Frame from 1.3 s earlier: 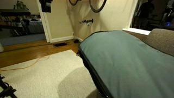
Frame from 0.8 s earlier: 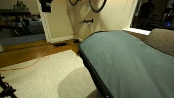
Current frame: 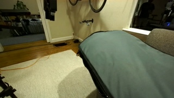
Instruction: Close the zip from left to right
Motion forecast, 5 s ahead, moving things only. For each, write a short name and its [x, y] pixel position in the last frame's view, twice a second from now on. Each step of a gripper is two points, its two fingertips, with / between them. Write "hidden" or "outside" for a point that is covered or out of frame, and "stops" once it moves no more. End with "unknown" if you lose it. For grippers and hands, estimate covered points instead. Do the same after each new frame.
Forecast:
gripper: [53, 20]/[49, 19] [59, 31]/[55, 28] [61, 39]/[57, 36] [63, 44]/[60, 40] [65, 49]/[62, 44] [70, 52]/[67, 47] [77, 53]/[74, 49] [79, 53]/[76, 49] [80, 53]/[77, 49] [79, 54]/[76, 50] [80, 56]/[77, 51]

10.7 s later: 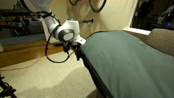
black zipper pull: hidden [79, 54] [79, 54] [79, 54] [79, 54] [79, 55] [79, 55] [80, 56] [81, 57] [83, 60] [84, 62]
gripper: [78, 60]/[76, 54] [76, 61]/[74, 56] [78, 58]/[76, 52] [78, 57]/[76, 52] [79, 57]/[77, 53] [79, 57]/[78, 55] [79, 56]/[79, 55] [80, 57]/[80, 56] [81, 58]/[81, 58] [82, 62]/[82, 61] [83, 63]/[83, 62]

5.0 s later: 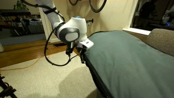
black zipper pull: [84, 62] [86, 66] [87, 67] [89, 70] [89, 73] [90, 75] [92, 79] hidden hidden hidden hidden
gripper: [83, 63]/[83, 62] [85, 67]/[85, 67] [86, 68]/[86, 68] [88, 74]/[88, 73] [87, 75]/[87, 75] [88, 76]/[88, 75] [91, 83]/[91, 82] [97, 96]/[97, 95] outside/[98, 96] outside/[98, 95] outside/[98, 95]

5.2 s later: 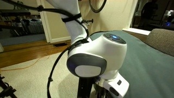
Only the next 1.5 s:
gripper: outside/[98, 95] outside/[97, 93] outside/[96, 87] outside/[96, 87]

